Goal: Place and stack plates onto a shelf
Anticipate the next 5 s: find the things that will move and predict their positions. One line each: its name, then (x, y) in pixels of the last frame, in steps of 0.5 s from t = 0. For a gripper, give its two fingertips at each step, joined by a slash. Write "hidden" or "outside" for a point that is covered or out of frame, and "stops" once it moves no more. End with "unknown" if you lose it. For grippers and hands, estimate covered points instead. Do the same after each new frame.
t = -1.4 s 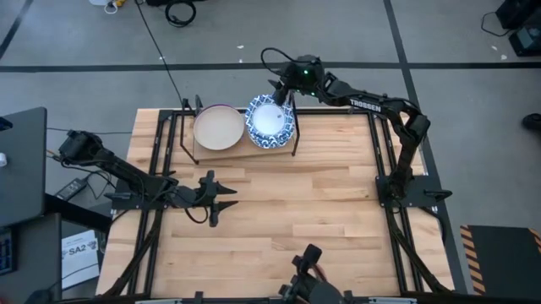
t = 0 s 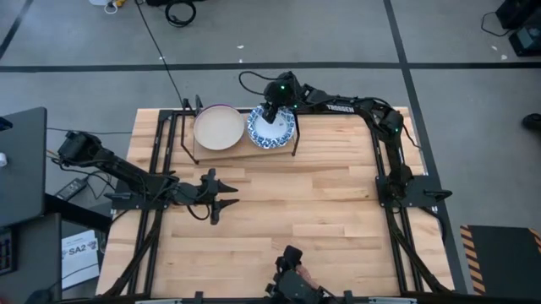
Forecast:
robot's left gripper: (239, 191)/(240, 200) (239, 191)/(240, 200) (240, 182)/(241, 190) (229, 178)/(229, 186) (226, 173)/(227, 182) (222, 172)/(223, 180) (217, 169)/(218, 178) (211, 165)/(213, 174) (207, 161)/(210, 170) stops
robot's right gripper: (260, 104)/(265, 97) (260, 91)/(265, 83) (290, 81)/(295, 71) (339, 96)/(343, 85) (351, 129)/(353, 119) (342, 149)/(342, 140) (349, 155)/(348, 146) (354, 157)/(353, 148) (354, 158)/(352, 148) (344, 158)/(343, 149) (337, 164)/(336, 156)

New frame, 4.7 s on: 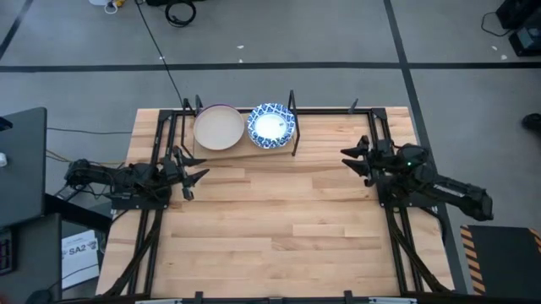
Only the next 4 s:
robot's right gripper: (342, 159)/(341, 150) (335, 168)/(335, 159) (333, 175)/(332, 165) stops

